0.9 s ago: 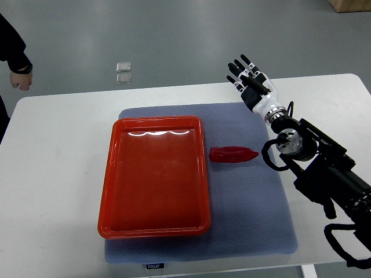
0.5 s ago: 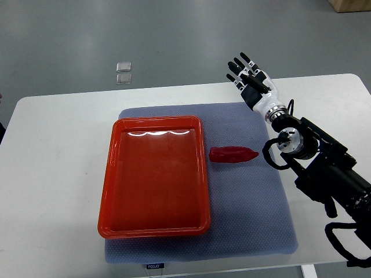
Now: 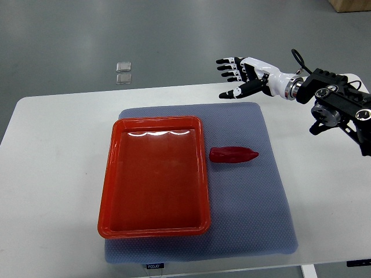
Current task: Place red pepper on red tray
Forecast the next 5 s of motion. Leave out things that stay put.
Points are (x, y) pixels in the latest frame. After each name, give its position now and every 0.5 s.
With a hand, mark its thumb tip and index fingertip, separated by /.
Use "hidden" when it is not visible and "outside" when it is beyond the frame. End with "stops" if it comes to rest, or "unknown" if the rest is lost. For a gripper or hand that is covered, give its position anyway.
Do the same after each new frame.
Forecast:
red pepper: (233, 155) (233, 155) (233, 155) (233, 155) (233, 155) (220, 129) (207, 104) (176, 131) (158, 150) (161, 155) (162, 154)
white and black robot hand: (220, 96)/(217, 61) (228, 152)/(205, 117) (229, 163)/(209, 129) (227, 167)/(208, 134) (225, 166)/(210, 146) (215, 140)/(200, 123) (205, 114)/(189, 100) (174, 141)/(159, 129) (157, 159)/(142, 147) (154, 150)/(141, 131) (136, 98)/(128, 64)

